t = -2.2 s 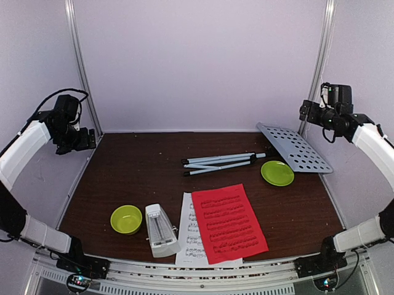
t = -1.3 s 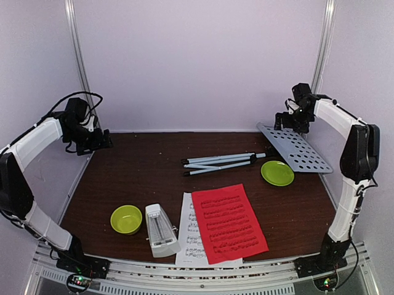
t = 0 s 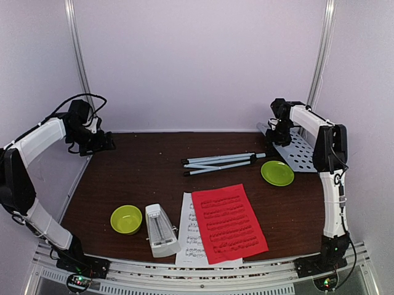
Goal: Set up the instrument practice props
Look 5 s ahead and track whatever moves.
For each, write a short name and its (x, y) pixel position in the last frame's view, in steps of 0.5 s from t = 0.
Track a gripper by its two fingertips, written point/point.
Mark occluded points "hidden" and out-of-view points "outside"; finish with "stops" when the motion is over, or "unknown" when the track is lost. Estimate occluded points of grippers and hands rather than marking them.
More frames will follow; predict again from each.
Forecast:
light blue music stand: (261, 154) (260, 152) (260, 151) (257, 133) (251, 119) (242, 93) (224, 82) (207, 82) (202, 81) (201, 82) (198, 82)
robot's left gripper: (96, 152)/(116, 148) (97, 154)/(116, 150) (97, 154)/(117, 150) (99, 153)/(119, 148) (109, 141)/(129, 139) (121, 127)/(140, 127) (146, 117)/(166, 123) (161, 117)/(178, 125) (164, 121)/(179, 128) (173, 122)/(178, 125) (172, 122)/(175, 125)
robot's right gripper: (269, 148)/(279, 148) (275, 147)/(275, 147) (274, 142)/(274, 142) (267, 117)/(267, 117) (257, 98)/(257, 98) (238, 78)/(238, 78) (219, 65)/(219, 65) (198, 71)/(198, 71) (195, 73)/(195, 73) (193, 71)/(193, 71) (196, 68)/(196, 68)

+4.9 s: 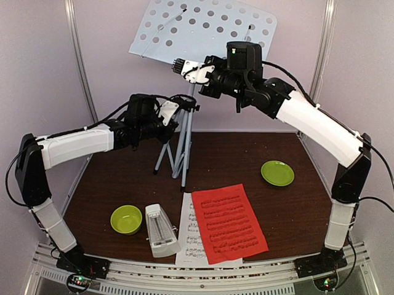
light blue music stand: (200, 82) (194, 82) (190, 85) (193, 85) (189, 86) (178, 87) stops
robot's left gripper: (173, 123)/(176, 125) (168, 122)/(171, 125) (168, 124)/(171, 127) (169, 124)/(171, 127) (169, 125)/(171, 128) (164, 127)/(167, 129) (161, 131)/(167, 136) (151, 140)/(166, 153) (130, 135)/(149, 141) (142, 144)/(158, 149) (155, 137)/(167, 143)
robot's right gripper: (195, 69)/(195, 69) (193, 67)/(193, 67) (188, 75)/(188, 75) (183, 78)/(190, 54) (181, 80)/(193, 47) (186, 85)/(202, 49) (197, 121)/(217, 87) (204, 151)/(226, 124) (192, 143)/(212, 130) (174, 153)/(189, 144) (178, 156)/(187, 151)

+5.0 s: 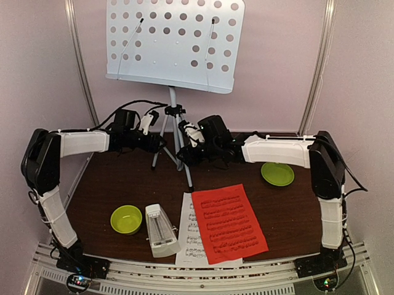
light blue music stand: (175, 87) (175, 87) (176, 85) (177, 86) (179, 86) (184, 85) (188, 85) stops
robot's left gripper: (154, 138)/(167, 144) (163, 136)/(168, 139) (166, 136)/(169, 139) (168, 140)/(171, 143) (171, 142)/(174, 145) (174, 144)/(178, 147) (174, 143)/(178, 145) (161, 147)/(171, 153) (161, 152)/(169, 161) (165, 155)/(172, 162) (169, 159)/(171, 161)
robot's right gripper: (178, 156)/(187, 151) (183, 153)/(187, 151) (189, 151)/(191, 150) (196, 154)/(198, 152) (205, 153)/(207, 151) (208, 154)/(210, 153) (214, 154)/(220, 150) (217, 166)/(228, 156) (206, 169)/(216, 160) (201, 166)/(208, 160) (204, 163)/(206, 162)

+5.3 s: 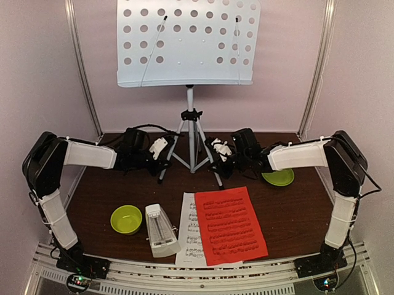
light blue music stand: (189, 85) (193, 84) (196, 80) (204, 83) (207, 85) (208, 85) stops
robot's left gripper: (168, 162)/(170, 164) (169, 165)/(171, 168) (175, 157)/(177, 159) (177, 159)/(179, 161) (179, 160)/(181, 162) (179, 160)/(180, 162) (168, 156)/(175, 163) (145, 137)/(164, 146) (146, 137)/(167, 145) (183, 171)/(198, 191) (202, 194)/(212, 213)
robot's right gripper: (211, 167)/(213, 165) (220, 170)/(222, 168) (222, 161)/(224, 159) (228, 168)/(231, 166) (232, 171)/(234, 169) (230, 170)/(232, 168) (228, 177)/(234, 171) (235, 164)/(250, 152) (262, 162)/(283, 157) (265, 202)/(283, 204) (260, 219)/(275, 226)

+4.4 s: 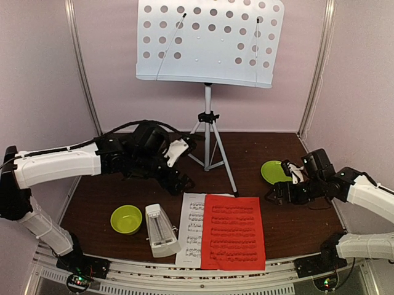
red sheet music page: (233, 233) (233, 233) (233, 233) (231, 233) (229, 233) (226, 232) (222, 231) (222, 231) (225, 231) (230, 226) (247, 191)
robot's left gripper: (178, 167)/(194, 186) (201, 190)/(212, 210) (202, 205)/(210, 223) (205, 212)/(213, 229) (209, 212)/(216, 229) (199, 208)/(204, 224) (200, 213)/(202, 223) (202, 215)/(204, 225) (203, 211)/(206, 223) (201, 187)/(209, 204) (195, 154)/(207, 170)
robot's right gripper: (265, 198)/(283, 198) (261, 220)/(277, 227) (256, 214)/(266, 222) (251, 209)/(259, 219) (248, 208)/(254, 217) (249, 209)/(255, 217) (244, 208)/(250, 216) (241, 200)/(245, 210) (245, 208)/(247, 209) (251, 204)/(251, 204) (263, 174)/(263, 174)

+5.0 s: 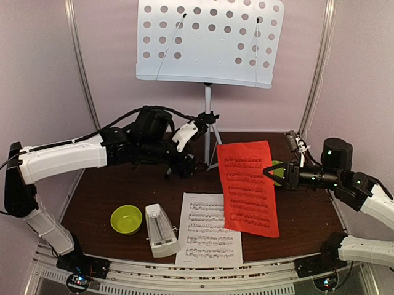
red sheet music page: (248, 188) (251, 151) (251, 81) (241, 42) (238, 26) (238, 28) (230, 31) (217, 26) (202, 25) (191, 27) (183, 30)
robot's left gripper: (195, 151)/(207, 168) (182, 116)/(197, 133) (156, 51)/(176, 59) (164, 44)/(184, 54) (163, 36)/(176, 42) (172, 40)/(172, 40) (171, 40)/(172, 40) (173, 40)/(174, 40) stops
robot's right gripper: (263, 172)/(263, 172) (278, 140)/(278, 140) (292, 62)/(292, 62) (281, 15)/(281, 15) (280, 1)/(280, 1) (279, 4)/(279, 4) (271, 8)/(271, 8) (253, 3)/(253, 3) (239, 1)/(239, 1) (226, 5)/(226, 5) (218, 6)/(218, 6)

